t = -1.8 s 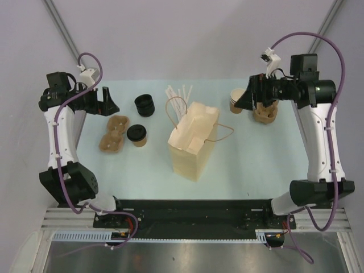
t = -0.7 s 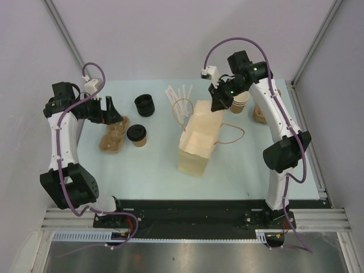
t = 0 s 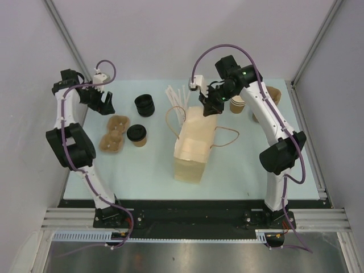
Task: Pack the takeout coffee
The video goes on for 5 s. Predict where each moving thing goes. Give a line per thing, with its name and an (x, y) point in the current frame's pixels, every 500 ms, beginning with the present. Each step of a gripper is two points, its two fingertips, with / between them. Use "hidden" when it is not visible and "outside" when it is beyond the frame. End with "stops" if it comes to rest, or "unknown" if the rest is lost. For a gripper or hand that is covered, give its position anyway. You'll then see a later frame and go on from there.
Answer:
tan paper bag with handles: (195, 144) (191, 143) (189, 143) (189, 143) (190, 143) (191, 144) (190, 147) (188, 150) (186, 151) (185, 151) (183, 150)
brown pulp two-cup carrier: (114, 134) (114, 134) (115, 134) (116, 133) (113, 128) (116, 114) (145, 98) (174, 96) (190, 125) (185, 150) (184, 156)
robot's left gripper: (103, 104)/(114, 112) (109, 110)/(114, 117) (115, 116)/(117, 120) (117, 118)/(117, 118) (110, 107)/(110, 107) (93, 92)/(93, 92) (111, 56)/(111, 56) (157, 65)/(157, 65) (183, 97)/(183, 97) (184, 124)/(184, 124) (183, 132)/(183, 132)
robot's right gripper: (204, 115)/(204, 115) (201, 115)/(203, 107) (201, 118)/(206, 103) (202, 117)/(207, 102) (206, 113)/(213, 100) (208, 115)/(215, 102) (203, 115)/(203, 115) (196, 118)/(196, 118) (195, 119)/(195, 119) (194, 120)/(194, 120) (191, 122)/(191, 122)

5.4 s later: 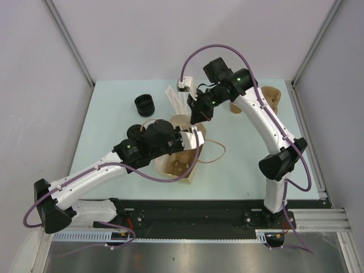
tan paper bag with handles: (181, 150) (180, 149) (177, 149) (178, 149) (177, 151) (178, 151) (181, 144) (182, 144) (188, 144) (191, 142) (191, 143)
brown pulp two-cup carrier: (181, 157) (181, 156) (180, 154) (181, 153) (181, 154) (183, 155) (184, 151) (184, 151) (188, 150) (192, 146) (187, 149)
robot's left gripper: (184, 137)/(184, 137) (182, 136)/(184, 141) (185, 120)/(189, 130) (184, 112)/(191, 129) (136, 88)/(153, 99) (131, 103)/(149, 110) (133, 120)/(150, 124) (131, 126)/(149, 130) (131, 126)/(149, 129) (135, 129)/(151, 133) (155, 134)/(157, 155)
robot's right gripper: (191, 123)/(191, 123) (193, 122)/(193, 122) (195, 121)/(195, 121) (198, 119)/(198, 119) (199, 126)/(199, 126) (200, 133)/(200, 133) (202, 121)/(204, 114) (200, 127)/(203, 120) (209, 120)/(209, 120) (209, 117)/(209, 117) (202, 115)/(202, 115)

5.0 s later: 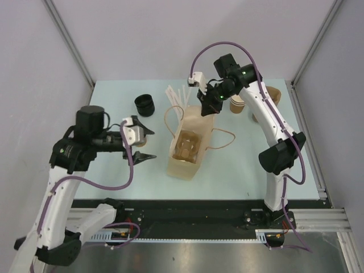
tan paper bag with handles: (191, 143) (187, 147) (186, 148) (189, 144) (188, 144) (188, 144) (187, 145) stops
robot's left gripper: (155, 134)/(157, 155) (178, 152)/(176, 166) (180, 168)/(180, 168) (187, 165)/(185, 173) (173, 124)/(179, 150) (119, 112)/(136, 116) (122, 133)/(139, 131) (125, 133)/(141, 131) (127, 135)/(143, 133) (128, 135)/(144, 133) (130, 135)/(144, 133)
robot's right gripper: (202, 115)/(202, 115) (196, 120)/(196, 120) (195, 122)/(195, 122) (198, 115)/(198, 115) (198, 116)/(198, 116) (198, 117)/(198, 117) stops

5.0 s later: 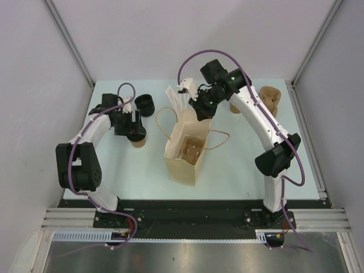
tan paper bag with handles: (187, 147) (188, 148) (188, 148) (187, 148) (188, 149) (188, 150) (188, 150) (186, 152) (182, 155) (178, 159) (176, 162)
brown pulp two-cup carrier: (191, 154) (191, 154) (191, 155) (189, 155) hidden hidden hidden hidden hidden (183, 154) (183, 155)
brown coffee cup with black lid: (137, 136) (138, 112) (176, 107) (184, 128) (182, 136) (182, 139) (181, 144) (180, 148) (179, 151) (177, 155) (178, 158)
robot's left gripper: (130, 135)/(144, 133) (129, 108)/(143, 111) (165, 90)/(173, 106) (182, 125)/(189, 142) (177, 128)/(185, 145) (179, 131)/(185, 149) (178, 136)/(184, 153) (175, 138)/(181, 155) (171, 135)/(178, 153) (170, 145)/(176, 164) (174, 152)/(178, 171)
robot's right gripper: (199, 120)/(199, 120) (201, 120)/(201, 120) (202, 121)/(202, 121) (202, 120)/(202, 120) (209, 130)/(209, 130) (211, 125)/(217, 117) (195, 126)/(199, 115) (190, 123)/(190, 123) (194, 122)/(194, 122) (190, 136)/(190, 136) (189, 144)/(189, 144)

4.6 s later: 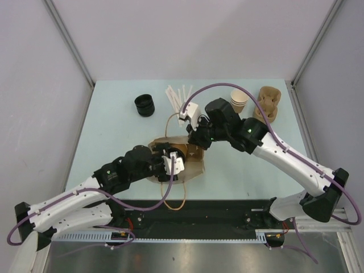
tan paper bag with handles: (176, 160) (176, 162) (175, 165) (174, 166) (174, 167) (173, 166) (172, 169) stops
robot's left gripper: (172, 148)/(177, 167) (177, 152)/(180, 171) (181, 154)/(183, 173) (182, 155)/(185, 173) (183, 155)/(186, 174) (182, 153)/(186, 172) (180, 157)/(184, 175) (179, 158)/(182, 176) (180, 159)/(183, 177) stops
robot's right gripper: (189, 141)/(189, 141) (189, 145)/(189, 145) (188, 145)/(188, 145) (188, 147)/(188, 147) (187, 148)/(187, 148) (187, 143)/(187, 143) (187, 145)/(187, 145) (185, 154)/(185, 154) stops

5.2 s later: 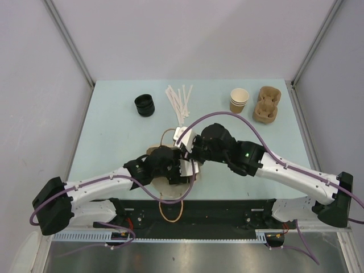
tan paper bag with handles: (173, 170) (176, 156) (178, 146) (178, 143) (179, 142) (179, 142) (179, 143) (178, 143) (177, 144) (177, 144) (179, 142)
robot's left gripper: (182, 157)/(185, 175) (182, 152)/(185, 169) (184, 148)/(186, 164) (186, 147)/(188, 162) (187, 146)/(189, 160) (185, 144)/(189, 159) (184, 141)/(189, 158) (185, 131)/(190, 150) (184, 121)/(190, 141) (179, 115)/(187, 135) (169, 104)/(181, 123)
robot's right gripper: (184, 150)/(184, 150) (184, 137)/(184, 137) (185, 126)/(185, 126) (186, 122)/(186, 122) (187, 122)/(187, 122) (187, 122)/(187, 122) (188, 121)/(188, 121) (188, 123)/(188, 123) (188, 124)/(188, 124) (189, 125)/(189, 125) (194, 127)/(194, 127)

